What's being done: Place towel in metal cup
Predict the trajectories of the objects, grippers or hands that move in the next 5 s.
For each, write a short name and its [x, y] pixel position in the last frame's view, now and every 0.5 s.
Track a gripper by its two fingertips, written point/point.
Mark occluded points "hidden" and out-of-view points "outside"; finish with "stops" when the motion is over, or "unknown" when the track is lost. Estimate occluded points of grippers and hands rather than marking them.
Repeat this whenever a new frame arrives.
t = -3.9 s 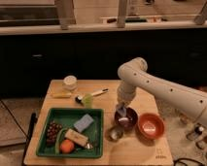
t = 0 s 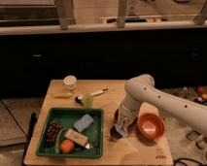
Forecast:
blue-gray towel: [122, 130] [121, 131] [120, 131] [118, 132] [118, 132] [115, 134] [111, 135] stops
robot's right gripper: [123, 127]/[121, 127] [122, 128]/[121, 128] [121, 129]/[119, 128] [120, 130]/[117, 130] [125, 132]/[109, 129] [129, 131]/[105, 128] [129, 131]/[105, 127] [131, 129]/[107, 125] stops

